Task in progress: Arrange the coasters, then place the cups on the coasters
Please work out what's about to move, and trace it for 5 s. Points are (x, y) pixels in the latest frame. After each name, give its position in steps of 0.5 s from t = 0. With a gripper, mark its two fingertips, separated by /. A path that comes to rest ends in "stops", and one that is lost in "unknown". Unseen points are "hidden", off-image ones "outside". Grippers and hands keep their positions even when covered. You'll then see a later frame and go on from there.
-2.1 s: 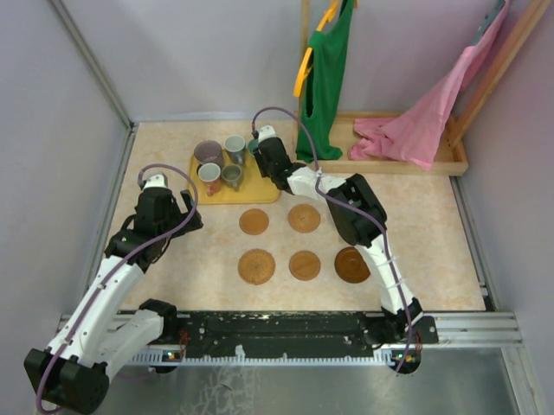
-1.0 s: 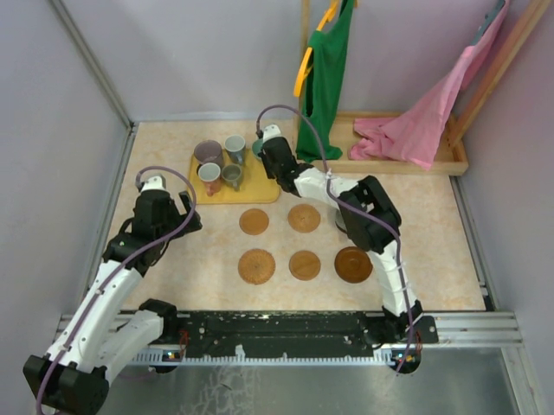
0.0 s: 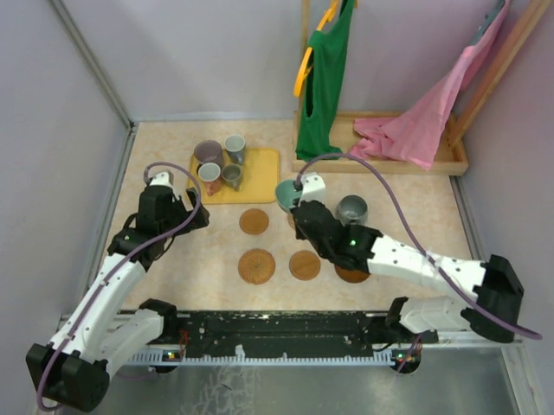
teal mug: (288, 196) (333, 222) (341, 227) (325, 227) (311, 220) (303, 213) stops
robot's right gripper: (297, 214)/(299, 214) (340, 242)/(342, 242) (347, 248)/(349, 248) (330, 246)/(332, 246) (309, 235)/(311, 235) (308, 227)/(310, 227) (307, 224)/(309, 224) (306, 224)/(307, 224) stops

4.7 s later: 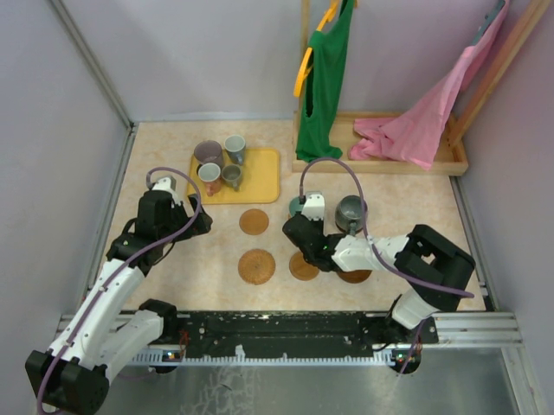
robot's left gripper: (183, 227)/(210, 219) (183, 227)/(210, 220) (183, 226)/(210, 218) (180, 225)/(208, 217) (177, 228)/(204, 219) (175, 231)/(203, 221) (176, 229)/(204, 219) (183, 221)/(211, 212) (215, 208)/(241, 203) (231, 201)/(250, 196) (235, 190)/(249, 187)
robot's right gripper: (301, 227)/(309, 227) (306, 225)/(314, 225) (301, 210)/(310, 210) (285, 201)/(294, 200) (248, 199)/(256, 197) (235, 188)/(243, 186) (237, 190)/(257, 185) (257, 181)/(286, 175) (298, 189)/(329, 185) (319, 195)/(351, 194) (321, 197)/(354, 197)

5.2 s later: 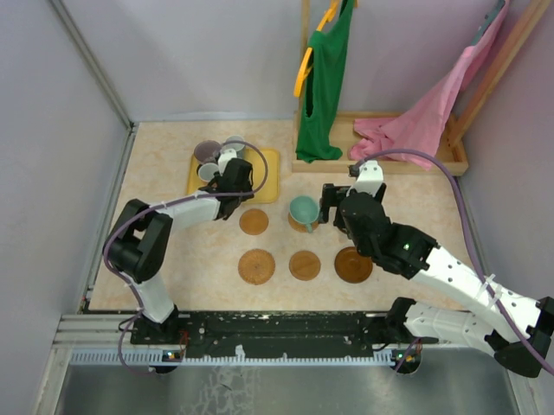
pink mug with white inside: (209, 176) (209, 176) (209, 176) (208, 178) (200, 184) (194, 189) stops
robot's left gripper: (234, 192)/(247, 189) (234, 186)/(243, 184) (236, 188)/(239, 187) (238, 187)/(238, 187) (239, 181)/(239, 181) (239, 192)/(239, 192) (239, 196)/(239, 196) (234, 196)/(240, 195) (217, 195)/(230, 191) (225, 192)/(236, 189) (230, 190)/(240, 187)

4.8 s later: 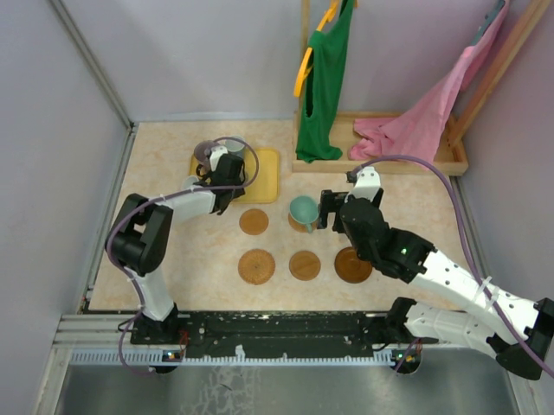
robot's left gripper: (228, 190)/(238, 187) (232, 191)/(242, 188) (231, 199)/(239, 194) (229, 198)/(237, 193) (226, 189)/(234, 184) (204, 198)/(212, 195) (187, 211)/(190, 209) (182, 220)/(187, 216) (167, 218)/(175, 210) (166, 208)/(175, 200) (171, 205)/(179, 198)
robot's right gripper: (321, 204)/(354, 203) (322, 204)/(355, 203) (321, 204)/(354, 203) (321, 206)/(353, 204) (316, 207)/(348, 205) (311, 208)/(343, 204) stops

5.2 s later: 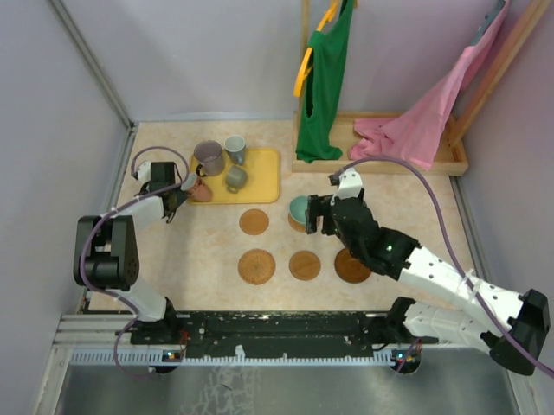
robot's right gripper: (308, 210)/(336, 205) (277, 201)/(283, 198) (241, 191)/(241, 191) (219, 196)/(219, 196) (210, 205)/(211, 205) (206, 202)/(206, 202) (202, 199)/(202, 199) (204, 200)/(204, 200) (204, 199)/(204, 199) (212, 209)/(212, 209) (211, 199)/(212, 199)

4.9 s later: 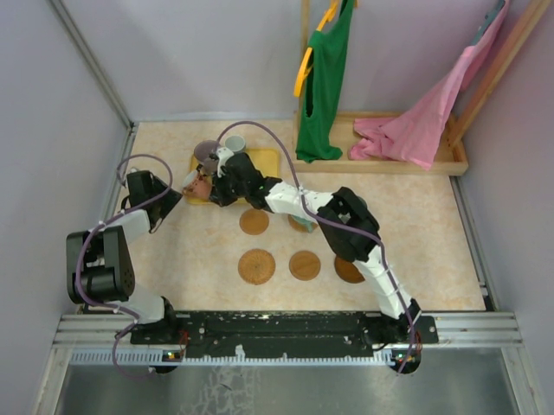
robot's right gripper: (209, 200)/(210, 200) (231, 186)/(232, 186) (233, 184)/(235, 183) (230, 198)/(233, 197) (228, 196)/(232, 194) (230, 199)/(234, 195) (227, 199)/(231, 195) (226, 195)/(230, 191) (228, 193)/(233, 189) stops

